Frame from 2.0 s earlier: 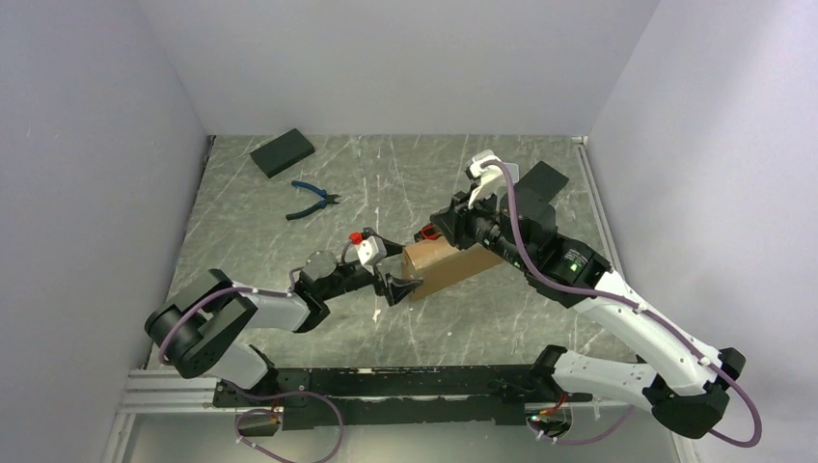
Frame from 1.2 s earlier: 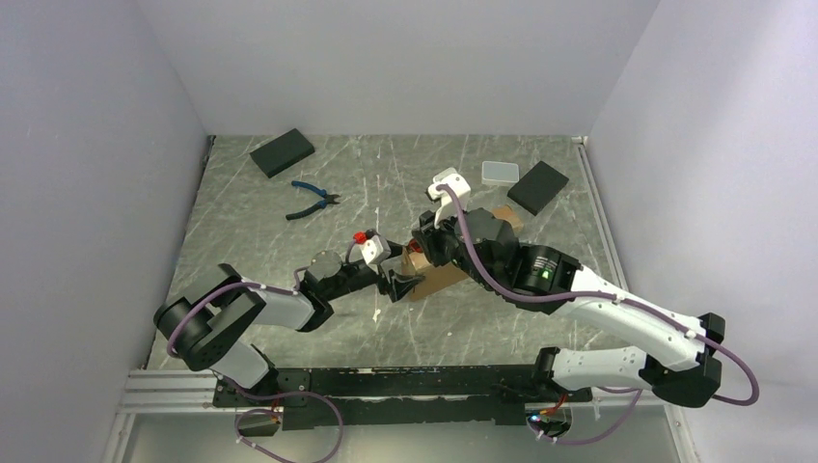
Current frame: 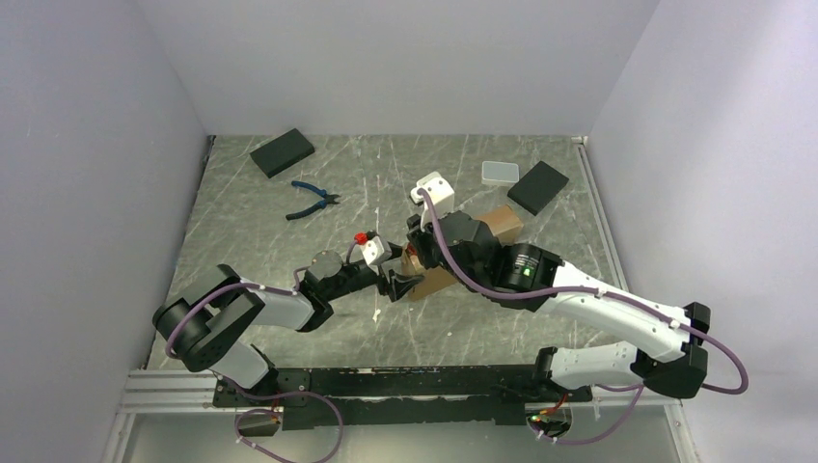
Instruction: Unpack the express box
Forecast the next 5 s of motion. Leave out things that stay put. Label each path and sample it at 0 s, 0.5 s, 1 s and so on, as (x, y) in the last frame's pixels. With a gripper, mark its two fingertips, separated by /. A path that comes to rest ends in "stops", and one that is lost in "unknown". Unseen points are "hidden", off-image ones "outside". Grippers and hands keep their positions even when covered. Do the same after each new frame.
robot's right gripper: (411, 233)/(418, 228) (406, 235)/(414, 231) (404, 231)/(411, 227) (405, 215)/(412, 211) (400, 218)/(408, 214) (402, 222)/(409, 218) (404, 224)/(411, 220) (404, 231)/(411, 228) (403, 235)/(410, 231) (405, 240)/(412, 236) (408, 243)/(415, 240)

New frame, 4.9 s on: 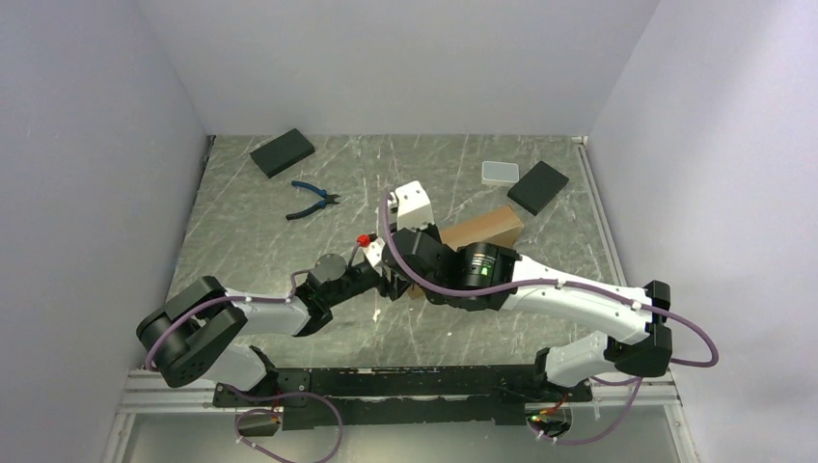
brown cardboard box: (463, 253) (463, 253) (463, 253) (463, 253) (462, 252) (452, 241) stops
red utility knife: hidden hidden (421, 263) (426, 268) (428, 270) (436, 256) (478, 211) hidden (554, 265) (534, 268) (537, 278)
robot's left gripper: (407, 252)/(420, 272) (407, 253)/(421, 273) (407, 253)/(420, 274) (407, 254)/(421, 274) (407, 254)/(420, 274) (397, 245)/(413, 263) (390, 245)/(411, 269) (374, 249)/(397, 274) (353, 236)/(382, 260) (382, 192)/(417, 209) (413, 184)/(442, 204)
robot's right gripper: (406, 243)/(414, 239) (412, 248)/(420, 245) (421, 257)/(429, 254) (420, 264)/(428, 261) (423, 267)/(431, 264) (436, 257)/(444, 254) (484, 197)/(493, 196) (566, 194)/(573, 197) (558, 263)/(559, 269) (545, 257)/(544, 278) (556, 237)/(572, 270)

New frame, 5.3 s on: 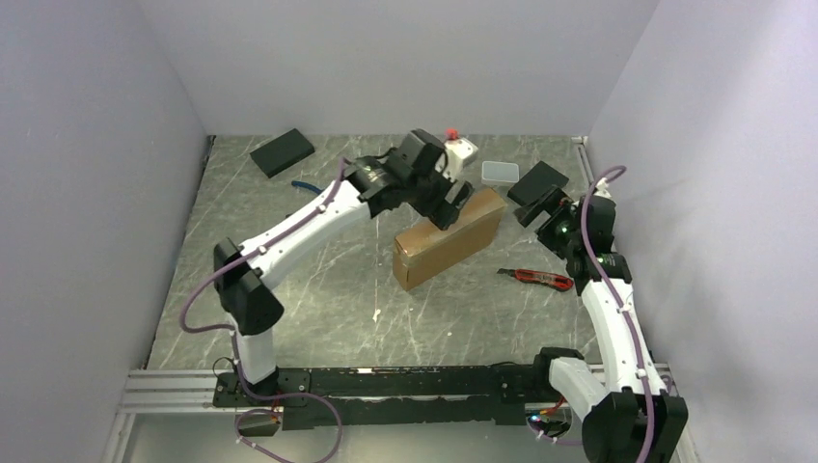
brown cardboard box: (450, 238) (450, 238) (438, 235) (422, 230) (408, 226) (396, 228) (386, 230) stops
robot's left gripper: (430, 195)/(457, 219) (448, 203)/(470, 234) (441, 204)/(463, 229) (379, 206)/(406, 207) (391, 203)/(415, 202) (429, 224)/(450, 225) (345, 195)/(370, 190) (337, 209)/(354, 205) stops
robot's right gripper: (518, 211)/(543, 233) (490, 228)/(498, 236) (482, 231)/(488, 236) (460, 232)/(469, 236) (443, 237)/(459, 246) (471, 224)/(488, 241) (420, 226)/(441, 236) (411, 231)/(429, 238) stops

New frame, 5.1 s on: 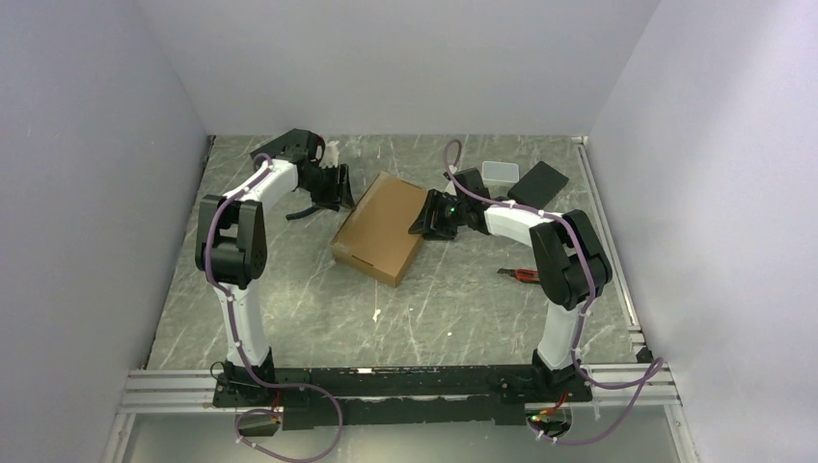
robot's left gripper: (339, 209)/(353, 208) (336, 209)/(348, 209) (348, 217)/(352, 217) (345, 212)/(345, 212) (338, 211)/(339, 211) (353, 239)/(360, 238) (348, 204)/(361, 199) (353, 194)/(365, 190) (358, 184)/(370, 180) (359, 178)/(367, 175) (353, 177)/(362, 175)
robot's right gripper: (411, 232)/(424, 236) (410, 230)/(423, 234) (410, 230)/(422, 234) (411, 230)/(422, 235) (411, 231)/(423, 235) (419, 226)/(441, 232) (419, 217)/(439, 221) (416, 214)/(435, 218) (417, 212)/(432, 216) stops

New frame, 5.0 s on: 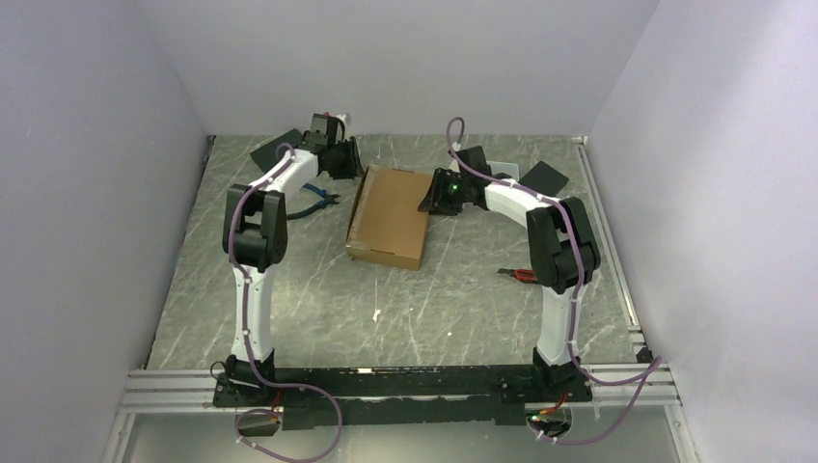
brown cardboard box: (390, 217) (390, 217) (390, 217) (390, 217) (390, 217) (390, 217) (389, 217) (387, 217) (386, 217) (370, 214) (320, 208)
robot's left gripper: (354, 177)/(362, 175) (346, 181)/(353, 179) (334, 187)/(355, 181) (334, 222)/(350, 217) (340, 232)/(349, 229) (338, 238)/(345, 237) (329, 246)/(335, 245) (339, 226)/(350, 222) (347, 218)/(351, 216) (333, 208)/(333, 208) (300, 194)/(300, 194)
robot's right gripper: (421, 209)/(430, 212) (422, 209)/(430, 211) (422, 208)/(430, 211) (417, 220)/(434, 224) (417, 224)/(427, 226) (417, 224)/(427, 225) (417, 224)/(426, 226) (417, 224)/(426, 226) (417, 224)/(426, 226) (417, 227)/(436, 230) (400, 233)/(422, 234)

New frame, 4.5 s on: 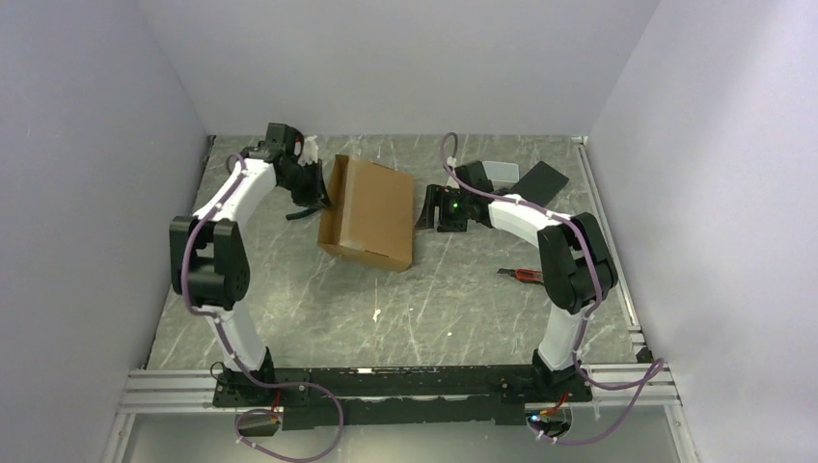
brown cardboard box: (368, 214) (316, 208) (318, 210) (331, 212) (336, 216) (342, 220) (343, 221) (344, 221) stops
robot's left gripper: (332, 207)/(332, 207) (299, 195)/(299, 195) (311, 203)/(311, 203) (318, 201)/(318, 201) (316, 193)/(316, 193) (318, 193)/(318, 193) (318, 192)/(318, 192) (321, 192)/(321, 192) (318, 190)/(318, 190) stops
robot's right gripper: (416, 227)/(437, 230) (397, 234)/(420, 235) (360, 217)/(378, 223) (344, 214)/(359, 221) (368, 235)/(384, 243) (404, 236)/(427, 240) (350, 214)/(371, 222) (340, 224)/(361, 233) (337, 231)/(358, 241) (338, 232)/(357, 239) (348, 236)/(363, 239)

